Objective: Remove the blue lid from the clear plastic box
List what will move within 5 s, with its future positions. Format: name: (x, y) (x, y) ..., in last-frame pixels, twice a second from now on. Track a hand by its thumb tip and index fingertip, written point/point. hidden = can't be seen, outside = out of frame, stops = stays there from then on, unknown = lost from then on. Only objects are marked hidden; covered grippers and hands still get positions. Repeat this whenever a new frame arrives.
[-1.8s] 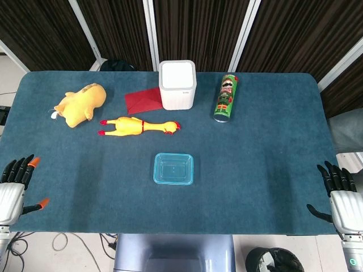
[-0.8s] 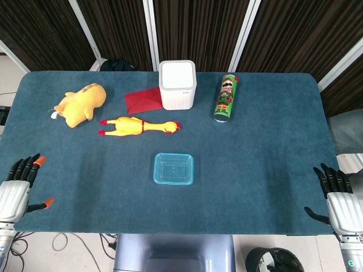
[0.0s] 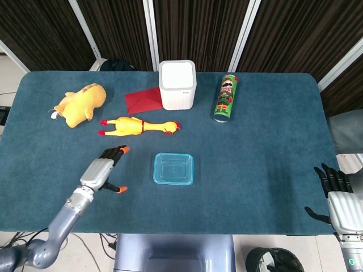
blue lid: (174, 169) (174, 169) (176, 170) (180, 169) (185, 170) (190, 175) (194, 180) (195, 186) (198, 186) stops
clear plastic box: (174, 169) (174, 169) (176, 170) (180, 170) (185, 171) (190, 176) (194, 181) (195, 186) (198, 187) stops
left robot hand: (126, 188)/(129, 148) (148, 187)/(153, 149) (164, 186)/(171, 150) (171, 183)/(178, 149) (175, 183)/(184, 151) (178, 186)/(191, 154) (182, 192)/(196, 160) (183, 196)/(197, 165) (187, 196)/(200, 166) stops
right robot hand: (305, 207)/(315, 167) (304, 207)/(314, 167) (304, 207)/(314, 167) (303, 208)/(313, 168) (288, 207)/(295, 166) (265, 205)/(266, 164) (242, 205)/(243, 165) (233, 208)/(235, 168) (224, 210)/(226, 170) (216, 209)/(220, 170) (211, 210)/(216, 171)

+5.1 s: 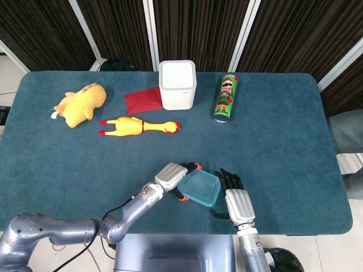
right robot hand: (210, 210)/(215, 172) (207, 209)/(213, 171) (208, 209)/(215, 170) (209, 208)/(217, 169) (211, 208)/(219, 170) (210, 207)/(219, 168) (209, 206)/(219, 166) (208, 205)/(219, 165) (208, 203)/(218, 163) (210, 203)/(218, 160) (214, 198)/(215, 177)

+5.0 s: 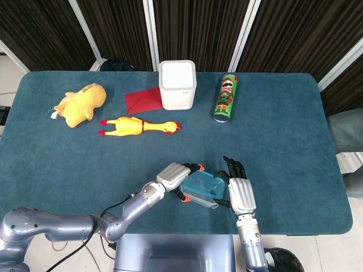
blue lid: (204, 184) (206, 180) (209, 178) (210, 177) (209, 177) (218, 178) (230, 165) (255, 154) (263, 160) (264, 158) (264, 156)
clear plastic box: (201, 189) (200, 189) (202, 189) (202, 191) (202, 194) (196, 203) stops
left robot hand: (191, 199)/(204, 168) (189, 198)/(205, 163) (191, 196)/(206, 160) (192, 193)/(208, 156) (192, 189)/(207, 150) (191, 185)/(205, 145) (187, 180)/(199, 138) (170, 171)/(180, 126) (145, 165)/(151, 119) (124, 171)/(128, 125) (112, 175)/(115, 129)
right robot hand: (214, 199)/(214, 176) (217, 193)/(216, 182) (217, 189)/(217, 181) (218, 185)/(218, 181) (218, 182)/(219, 178) (221, 175)/(222, 167) (233, 159)/(233, 152) (257, 147)/(258, 140) (260, 156)/(260, 141) (267, 165)/(273, 134) (271, 169)/(281, 130)

